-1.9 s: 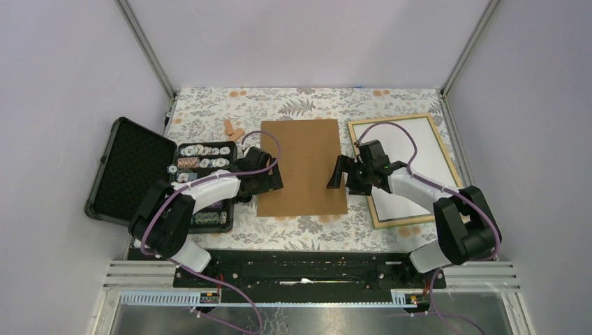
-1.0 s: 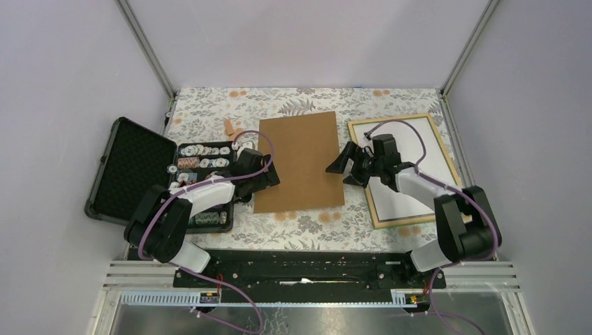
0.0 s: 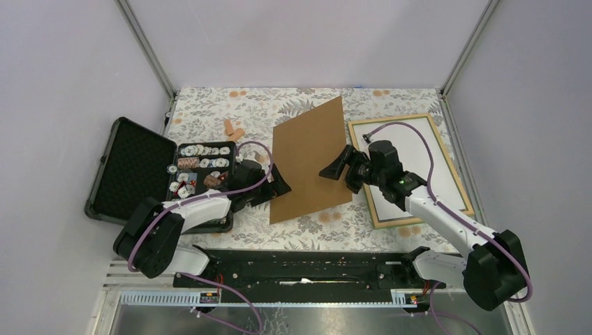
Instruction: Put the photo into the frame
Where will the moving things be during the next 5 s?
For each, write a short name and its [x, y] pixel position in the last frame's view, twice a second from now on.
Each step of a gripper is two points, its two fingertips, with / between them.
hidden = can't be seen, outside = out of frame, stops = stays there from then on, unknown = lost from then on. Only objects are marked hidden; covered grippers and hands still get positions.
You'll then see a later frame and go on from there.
brown backing board: [310, 161] [311, 158] [340, 133] [391, 118] [418, 132] [416, 137] [417, 140] [420, 140] [420, 143] [420, 149] [418, 152]
robot's left gripper: [270, 197]/[290, 189] [261, 201]/[283, 194] [250, 136]/[276, 135] [247, 135]/[274, 139] [255, 148]/[282, 156] stops
robot's right gripper: [320, 173]/[332, 182] [332, 179]/[332, 179] [356, 168]/[356, 168] [422, 149]/[422, 149] [431, 155]/[431, 155] [424, 153]/[424, 153] [422, 153]/[422, 153] [420, 155]/[420, 155] [418, 161]/[418, 161] [415, 169]/[421, 166] [412, 179]/[430, 168]

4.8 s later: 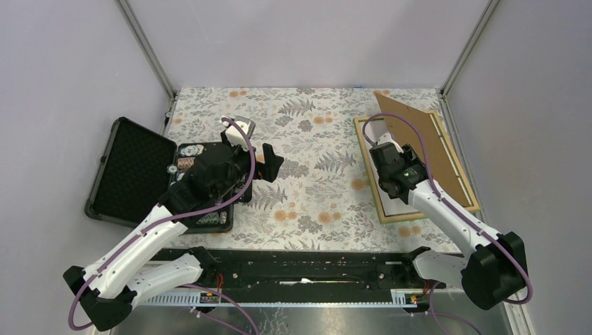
wooden picture frame with white sheet: [412, 166] [415, 164] [418, 162] [418, 162] [418, 162] [418, 162] [419, 161] stops
robot's right gripper: [413, 175]/[427, 166] [409, 188]/[431, 175] [407, 184]/[431, 174] [389, 186]/[414, 175] [363, 176]/[385, 174] [359, 178]/[377, 178] [363, 179]/[382, 179] [371, 169]/[395, 170] [370, 175]/[391, 176] [336, 184]/[356, 185] [369, 148]/[392, 155]

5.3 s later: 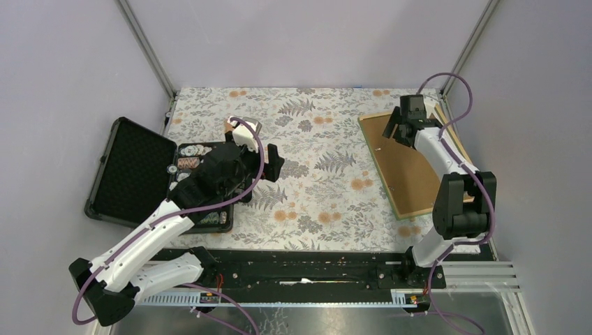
brown backing board: [420, 160] [420, 160] [420, 160] [420, 160] [407, 157] [379, 147] [377, 148] [376, 148] [363, 148] [344, 154] [329, 168]
wooden picture frame with white sheet: [423, 160] [423, 160] [423, 160] [423, 160] [410, 157] [382, 148] [379, 149] [378, 149] [365, 149] [345, 155] [331, 169]
robot's left gripper: [256, 150]/[283, 159] [258, 151]/[285, 160] [258, 151]/[285, 160] [258, 151]/[285, 160] [257, 151]/[284, 160] [257, 150]/[284, 160] [257, 150]/[284, 159] [260, 153]/[287, 162] [267, 158]/[293, 166] [284, 144]/[308, 148] [274, 151]/[294, 144]
robot's right gripper: [393, 136]/[416, 145] [460, 173]/[468, 195] [472, 192]/[474, 203] [470, 197]/[472, 210] [451, 199]/[452, 203] [400, 188]/[411, 199] [421, 147]/[437, 161] [422, 156]/[429, 162] [403, 164]/[407, 166] [382, 169]/[385, 170] [373, 185]/[376, 186]

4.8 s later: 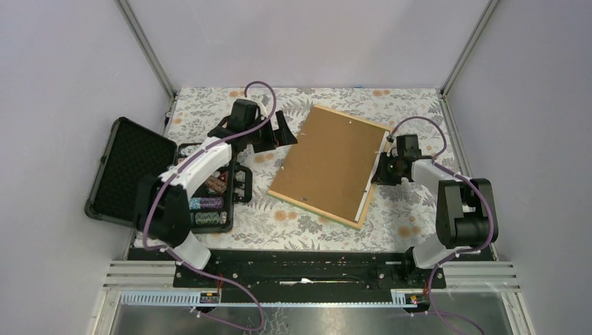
robot's left gripper: [276, 147]/[297, 141] [275, 155]/[295, 149] [277, 167]/[297, 162] [278, 169]/[299, 164] [281, 171]/[301, 166] [278, 170]/[299, 167] stops
robot's right gripper: [373, 181]/[376, 182] [373, 181]/[386, 185] [362, 171]/[373, 180] [355, 176]/[368, 185] [352, 170]/[363, 179] [355, 161]/[367, 171] [354, 183]/[367, 192] [351, 188]/[364, 198] [351, 182]/[363, 191] [356, 158]/[371, 164] [360, 147]/[376, 151]

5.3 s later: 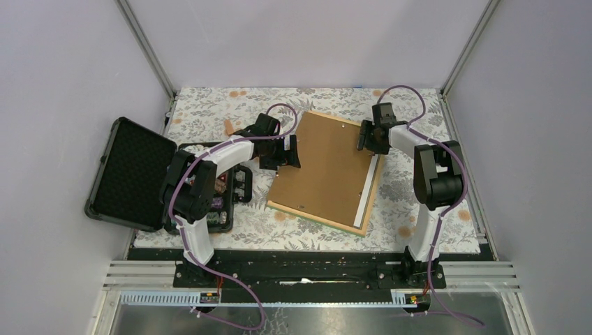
robot's left gripper: [277, 168]/[299, 166] [279, 169]/[300, 166] [275, 163]/[297, 162] [280, 152]/[302, 151] [282, 159]/[303, 158] [282, 159]/[303, 159] [281, 162]/[303, 162] [282, 162]/[304, 163] [288, 165]/[310, 169] [287, 167]/[309, 174] [297, 159]/[321, 166]
robot's right gripper: [359, 149]/[374, 152] [357, 152]/[371, 157] [361, 145]/[376, 152] [371, 167]/[385, 175] [371, 171]/[385, 179] [371, 171]/[385, 180] [372, 172]/[386, 180] [373, 174]/[387, 182] [370, 175]/[381, 182] [369, 172]/[380, 180] [367, 171]/[378, 179]

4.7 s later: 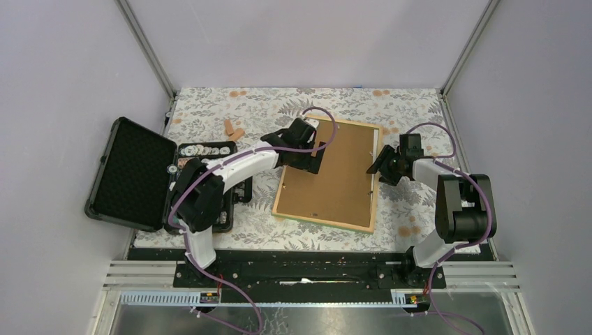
robot's left gripper: [293, 162]/[316, 169] [295, 160]/[318, 167] [285, 161]/[308, 163] [287, 164]/[310, 165] [292, 160]/[313, 161] [289, 161]/[312, 164] [305, 171]/[326, 171] [307, 177]/[327, 172] stops
robot's right gripper: [368, 171]/[379, 179] [367, 171]/[378, 179] [367, 171]/[378, 179] [367, 171]/[378, 179] [368, 170]/[379, 177] [372, 173]/[386, 180] [374, 174]/[387, 180] [370, 190]/[381, 195] [375, 192]/[376, 192] stops

